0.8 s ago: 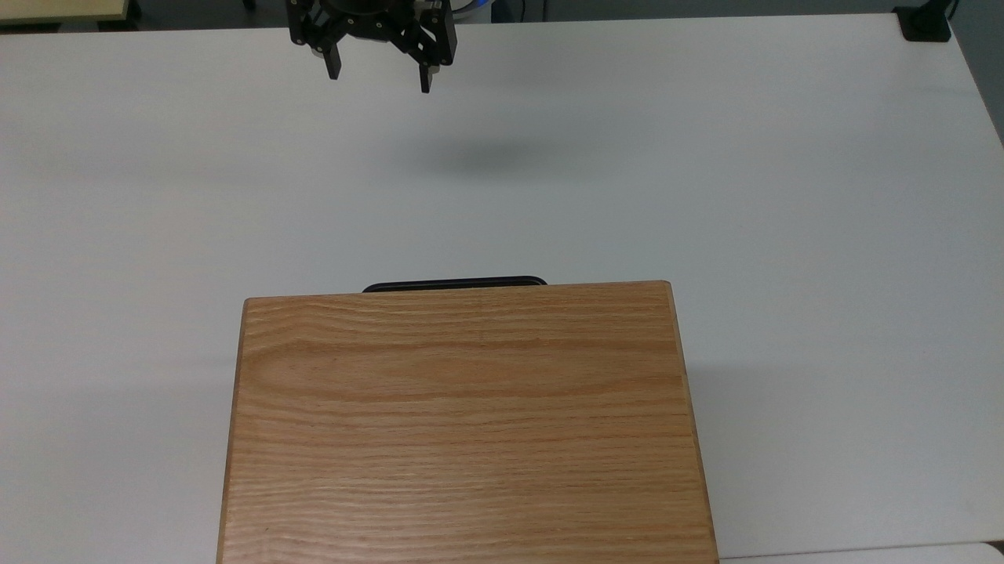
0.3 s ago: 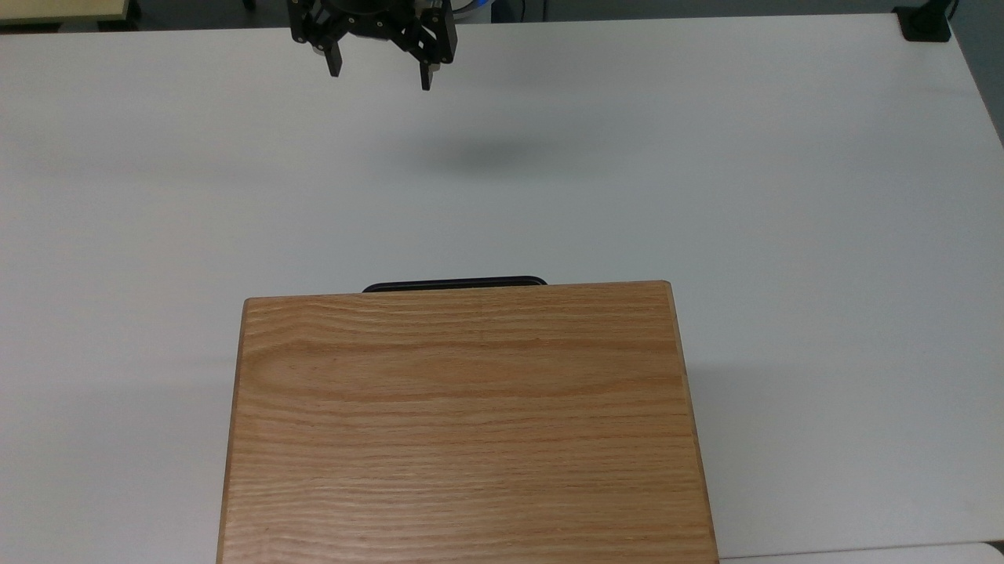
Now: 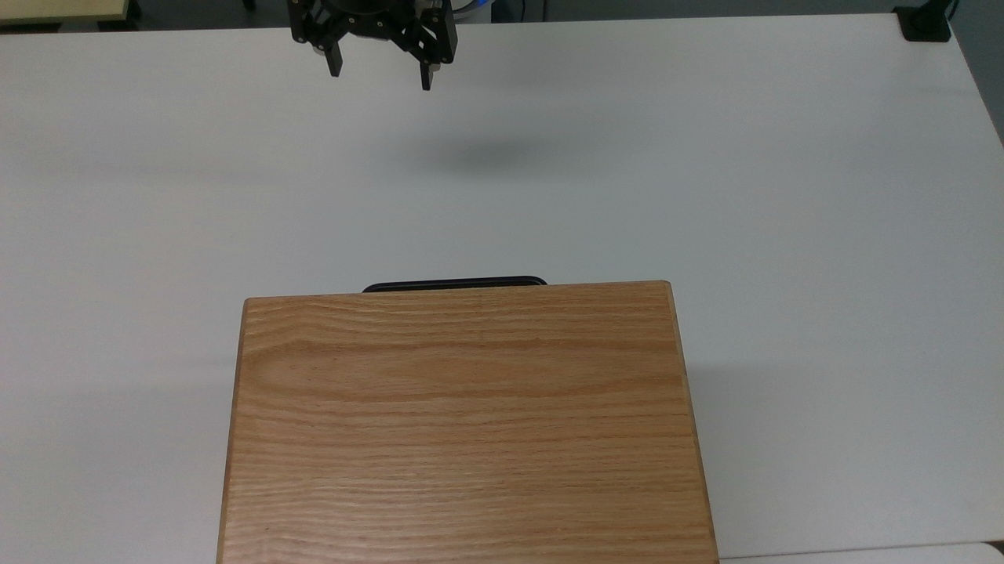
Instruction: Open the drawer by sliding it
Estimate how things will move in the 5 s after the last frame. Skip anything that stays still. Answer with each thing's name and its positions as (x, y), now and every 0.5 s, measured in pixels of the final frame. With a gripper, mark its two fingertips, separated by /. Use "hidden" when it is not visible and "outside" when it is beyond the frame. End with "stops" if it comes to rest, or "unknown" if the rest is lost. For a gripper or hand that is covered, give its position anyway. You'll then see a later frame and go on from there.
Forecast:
wooden drawer with black handle: (461, 425) (461, 425) (461, 425) (461, 425) (461, 425) (461, 425) (460, 409) (456, 357) (448, 287) (443, 233) (442, 207)
gripper: (343, 68)/(424, 81) (366, 86)/(426, 124) (410, 145)/(423, 197) (445, 227)/(445, 265) (442, 267)/(441, 294) (444, 288)/(445, 300) (444, 288)/(444, 295) (436, 225)/(437, 231) (424, 169)/(425, 174) (418, 120)/(419, 125) (417, 95)/(419, 101)

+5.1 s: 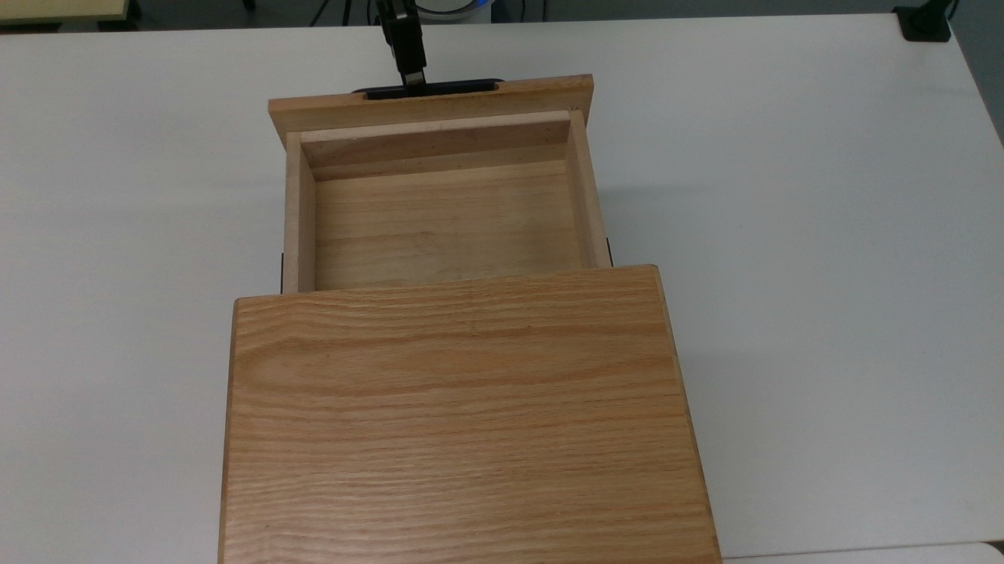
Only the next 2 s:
gripper: (417, 91)/(420, 101) (413, 27)/(447, 58) outside/(492, 4) outside/(428, 9) (341, 26)/(424, 36)

